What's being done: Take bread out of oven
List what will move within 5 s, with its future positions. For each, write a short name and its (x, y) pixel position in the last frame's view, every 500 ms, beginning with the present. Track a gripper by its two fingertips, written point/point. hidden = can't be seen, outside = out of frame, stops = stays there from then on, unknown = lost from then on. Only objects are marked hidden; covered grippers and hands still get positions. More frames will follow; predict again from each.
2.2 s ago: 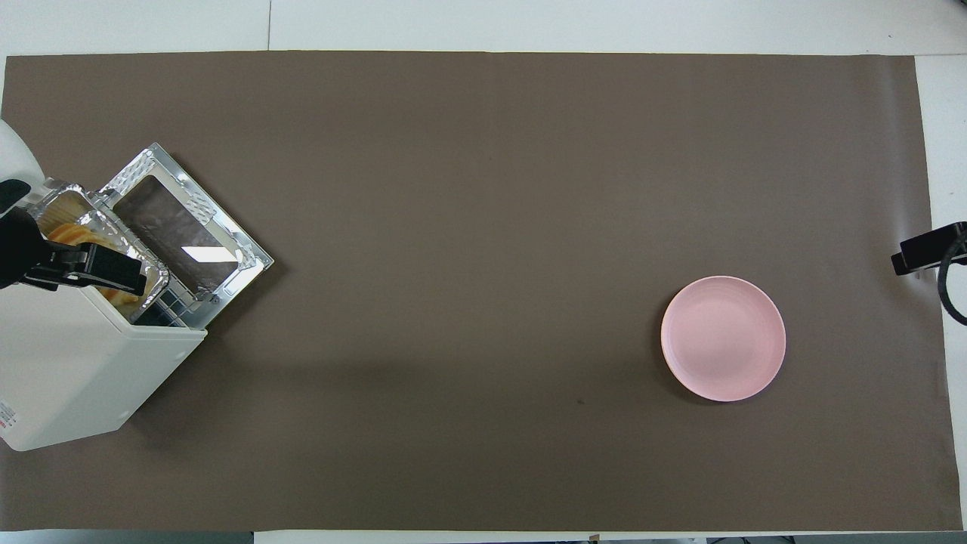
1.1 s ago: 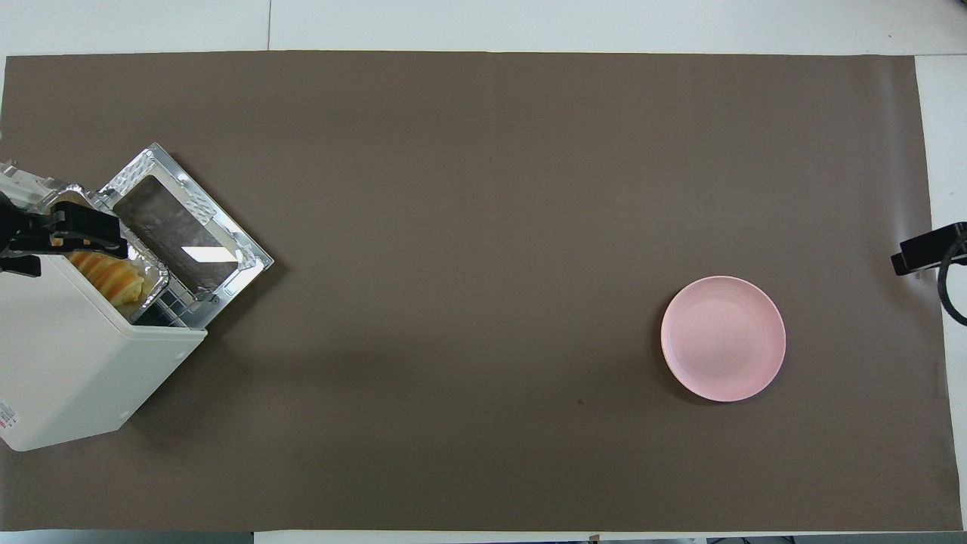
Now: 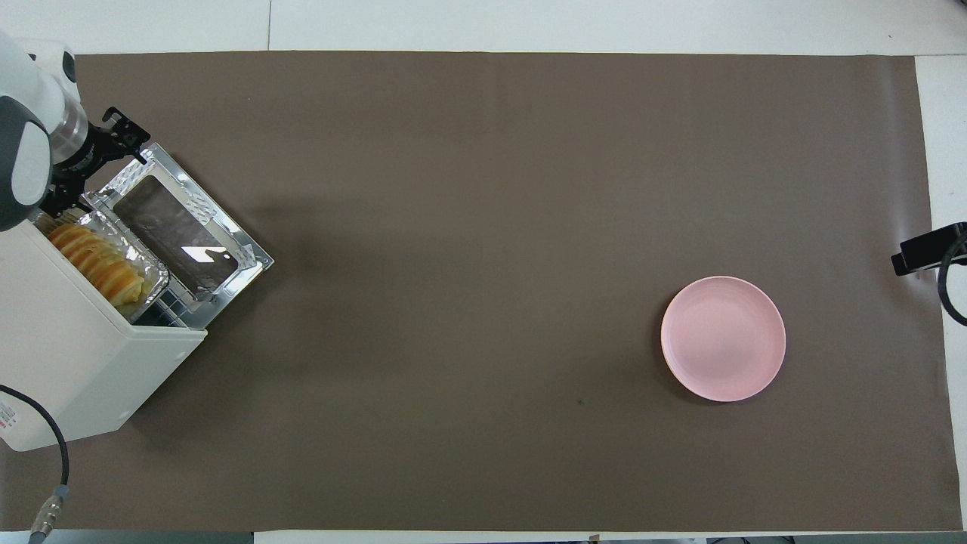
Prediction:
foil tray: (95, 254) (95, 254) (95, 254) (95, 254) (95, 254) (150, 232) (296, 219) (456, 260) (491, 285) (498, 288) (500, 289)
striped bread roll: (95, 261) (95, 261) (95, 261) (95, 261) (95, 261) (154, 234) (300, 216) (456, 257) (492, 282) (498, 285) (499, 287)
robot's left gripper: (146, 164)/(98, 209) (169, 185)/(125, 228) (149, 174)/(102, 218) (145, 186)/(100, 229) (152, 207)/(122, 231) (163, 216)/(162, 217) (338, 174)/(337, 174) (517, 272)/(516, 272) (528, 273)/(527, 273) (518, 228)/(469, 229) (260, 162)/(183, 178)
robot's right gripper: outside/(901, 263) outside/(901, 263) outside/(901, 263) outside/(901, 263) outside/(903, 274) outside/(903, 274) outside/(903, 274) outside/(905, 274) outside/(906, 274) outside/(900, 267) (818, 238)/(743, 247)

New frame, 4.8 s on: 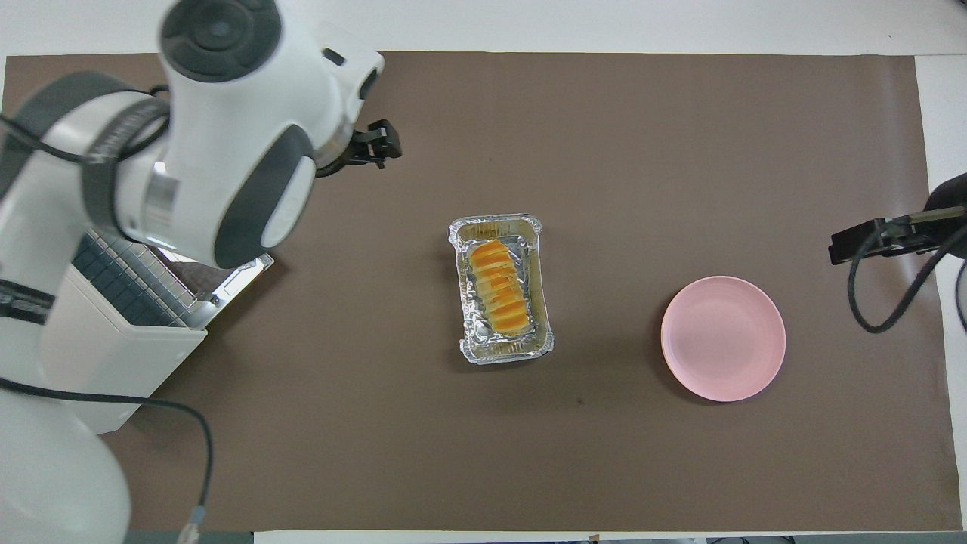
foil tray: (500, 289) (500, 289) (500, 289) (500, 289) (500, 289) (501, 288) (540, 265) (637, 213) (706, 193) stops
striped bread roll: (499, 287) (499, 287) (499, 287) (499, 287) (499, 287) (500, 287) (540, 264) (635, 214) (700, 195) stops
robot's left gripper: (395, 162)/(328, 177) (160, 206)/(74, 220) (116, 280)/(25, 294) (116, 286)/(25, 297) (136, 285)/(48, 293) (135, 290)/(47, 298) (128, 290)/(40, 299) stops
robot's right gripper: (920, 244)/(840, 254) (717, 239)/(649, 248) (613, 256)/(555, 260) (590, 255)/(535, 256) (574, 265)/(528, 266) (544, 271)/(541, 271) (556, 257)/(555, 257) (688, 195)/(687, 195) (741, 174)/(740, 174) (741, 177)/(740, 177) (754, 171)/(724, 172)

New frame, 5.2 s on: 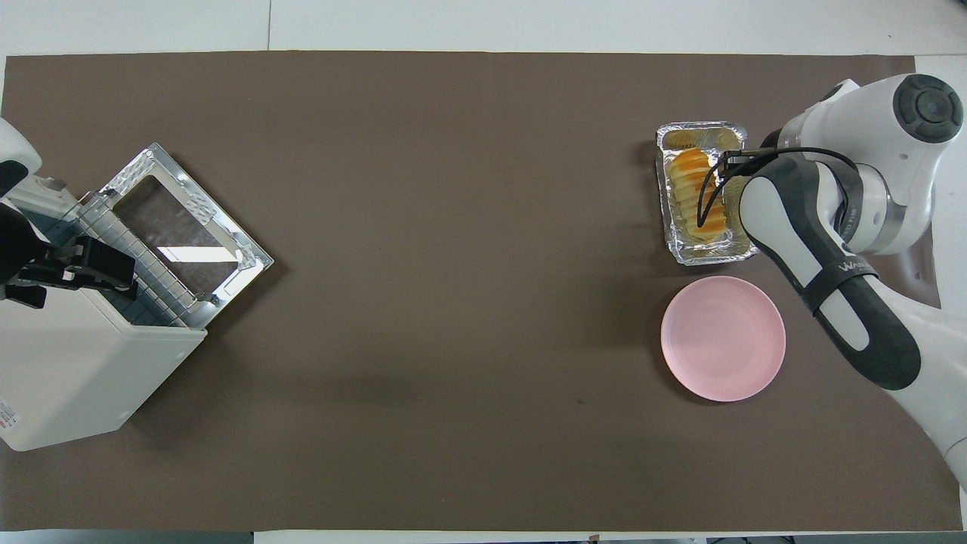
striped bread roll: (700, 195) (700, 195) (700, 195) (700, 195) (698, 195) (694, 196) (702, 199) (729, 224) (741, 278) (735, 328) (725, 360)
robot's right gripper: (760, 176)/(717, 177) (747, 180)/(692, 182) (742, 194)/(689, 197) (734, 193)/(684, 196) (713, 196)/(689, 195) (699, 197)/(694, 197) (710, 199)/(705, 199) (737, 216)/(731, 216) (752, 276)/(746, 276) (743, 339)/(737, 339) (732, 361)/(727, 361)

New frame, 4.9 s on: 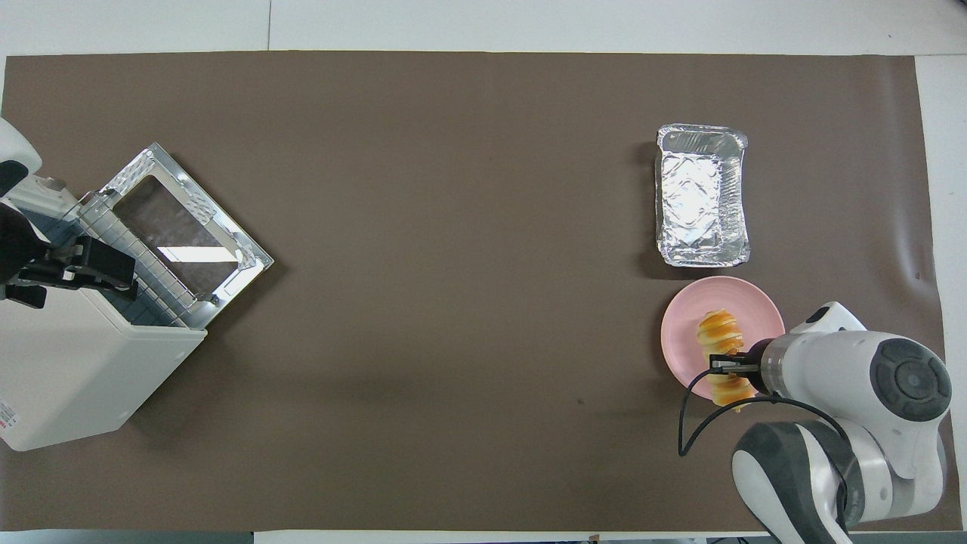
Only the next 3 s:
robot's right gripper: (733, 362)/(727, 361) (741, 363)/(717, 362) (772, 345)/(712, 342) (870, 269)/(799, 272) (960, 281)/(871, 287) outside/(879, 284) (961, 271)/(876, 277)

